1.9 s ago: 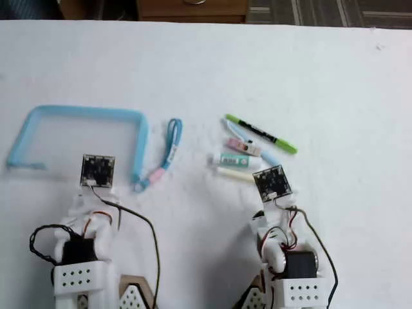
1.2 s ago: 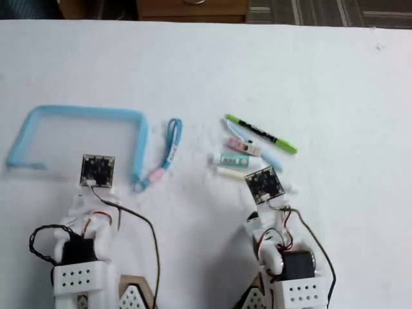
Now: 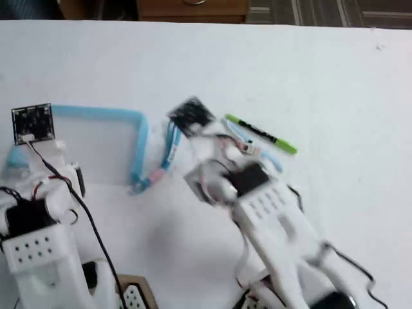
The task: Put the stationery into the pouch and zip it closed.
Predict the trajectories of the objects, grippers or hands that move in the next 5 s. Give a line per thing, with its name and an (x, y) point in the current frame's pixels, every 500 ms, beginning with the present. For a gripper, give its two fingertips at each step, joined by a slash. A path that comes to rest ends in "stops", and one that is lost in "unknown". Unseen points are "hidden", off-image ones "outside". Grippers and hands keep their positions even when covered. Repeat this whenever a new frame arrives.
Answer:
blue-trimmed mesh zipper pouch: (84, 145) (84, 145) (84, 145) (83, 142) (93, 104) (105, 106) (116, 134) (103, 132) (109, 153) (107, 155) (105, 157)
left gripper: (72, 166)/(62, 169) (68, 168)/(57, 171) (68, 168)/(57, 171) (68, 168)/(57, 171) (103, 164)/(80, 163) (113, 140)/(79, 143) (89, 150)/(44, 165) (115, 149)/(73, 160) (98, 138)/(57, 156) (107, 134)/(71, 147) (116, 131)/(86, 137)
right gripper: (190, 165)/(205, 153) (161, 135)/(182, 125) (169, 136)/(179, 131) (164, 108)/(171, 106) (159, 42)/(165, 40) (117, 12)/(129, 9) (93, 26)/(109, 24) (73, 0)/(89, 0) (68, 8)/(86, 5) stops

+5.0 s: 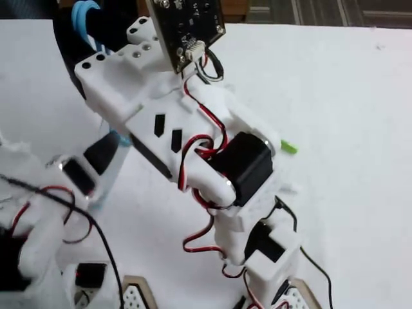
blue-trimmed mesh zipper pouch: (105, 157) (102, 159) (104, 159) (107, 154) (103, 152) (96, 138) (103, 133) (113, 135) (117, 137) stops
left gripper: (116, 131)/(86, 137) (123, 128)/(102, 123) (120, 124)/(102, 118) (127, 132)/(107, 126) (110, 139)/(100, 137) (90, 137)/(84, 136) (90, 140)/(85, 138) (92, 150)/(87, 148) stops
right gripper: (66, 9)/(84, 6) (67, 9)/(85, 6) (67, 9)/(85, 6) (68, 10)/(86, 7) (74, 8)/(91, 6) (115, 0)/(130, 0) (163, 0)/(173, 0) (192, 0)/(200, 0) (209, 47)/(215, 43) (222, 51)/(229, 45) (189, 119)/(196, 108)

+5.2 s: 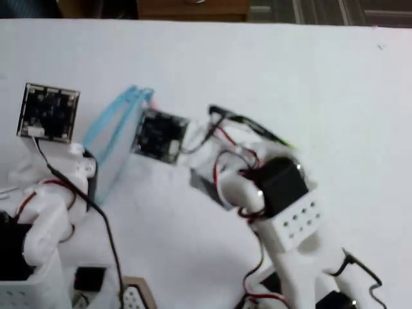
blue-trimmed mesh zipper pouch: (115, 138) (115, 138) (118, 166) (122, 195) (117, 176) (117, 156) (114, 150) (110, 147) (97, 153) (95, 153) (88, 144)
left gripper: (90, 151)/(85, 149) (91, 151)/(86, 148) (95, 172)/(90, 169) (100, 194)/(95, 191) (90, 179)/(86, 176) (90, 165)/(85, 162) (92, 163)/(88, 160) (95, 165)/(91, 162) (97, 150)/(93, 148) (103, 140)/(98, 138) (91, 121)/(86, 119)
right gripper: (171, 153)/(178, 141) (171, 118)/(189, 104) (177, 121)/(196, 106) (183, 123)/(203, 108) (206, 123)/(222, 106) (234, 134)/(241, 114) (239, 137)/(245, 118) stops

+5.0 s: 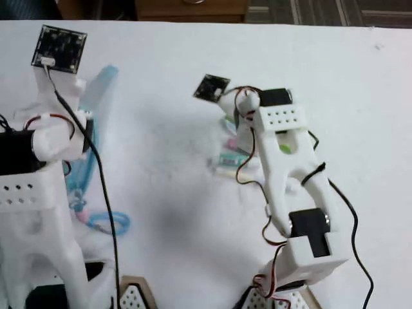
blue-trimmed mesh zipper pouch: (88, 144) (87, 135) (75, 128) (59, 126) (53, 125) (92, 137) (167, 178) (169, 179) (169, 179) (167, 179) (149, 175)
left gripper: (91, 121)/(86, 119) (67, 87)/(62, 88) (56, 89)/(52, 91) (42, 87)/(38, 90) (36, 77)/(31, 80) (49, 71)/(39, 71) (67, 82)/(44, 77) (118, 138)/(104, 119) (95, 158)/(75, 153) (126, 175)/(111, 172) (125, 187)/(113, 184)
right gripper: (237, 136)/(243, 119) (239, 136)/(243, 119) (238, 141)/(243, 123) (231, 145)/(236, 127) (221, 149)/(225, 131) (223, 149)/(227, 131) (229, 147)/(234, 129) (253, 152)/(257, 133) (241, 209)/(246, 191) (209, 196)/(216, 184) (174, 187)/(178, 182)

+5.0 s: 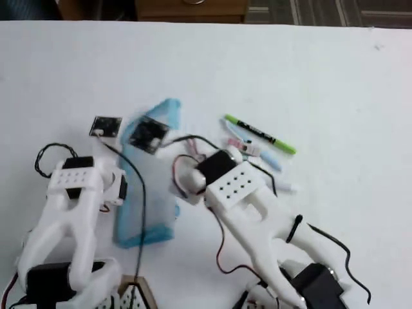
blue-trimmed mesh zipper pouch: (149, 175) (122, 172) (86, 180) (79, 190) (79, 190) (79, 190) (79, 190) (79, 190) (79, 190) (81, 188) (92, 181)
left gripper: (125, 187)/(113, 184) (70, 187)/(57, 189) (17, 193)/(2, 198) (3, 200)/(0, 208) (1, 196)/(0, 204) stops
right gripper: (174, 187)/(178, 182) (129, 178)/(133, 173) (117, 184)/(120, 179) (127, 174)/(137, 161) (149, 211)/(154, 196) (148, 221)/(153, 209) (152, 196)/(158, 184) (154, 172)/(164, 160) (141, 203)/(156, 195) (144, 192)/(150, 188) (159, 139)/(165, 136)

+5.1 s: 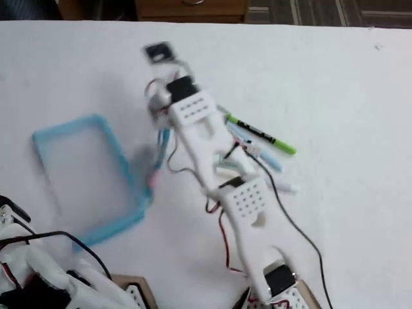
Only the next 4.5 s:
blue-trimmed mesh zipper pouch: (95, 180) (97, 170) (98, 168) (99, 167) (96, 146) (88, 131) (87, 140) (100, 142) (100, 140) (101, 138)
left gripper: (1, 196)/(0, 204) (81, 189)/(50, 192) (120, 200)/(96, 193) (139, 210)/(118, 197) (115, 200)/(85, 196) (84, 188)/(39, 196) (77, 188)/(25, 202) (81, 184)/(30, 200) (96, 176)/(46, 190) (111, 169)/(63, 180)
right gripper: (162, 129)/(168, 126) (162, 106)/(167, 104) (164, 102)/(169, 100) (167, 98)/(173, 96) (161, 61)/(167, 59) (138, 18)/(146, 15) (118, 4)/(129, 0) (117, 2)/(129, 0) (113, 1)/(125, 0) (109, 0)/(121, 0)

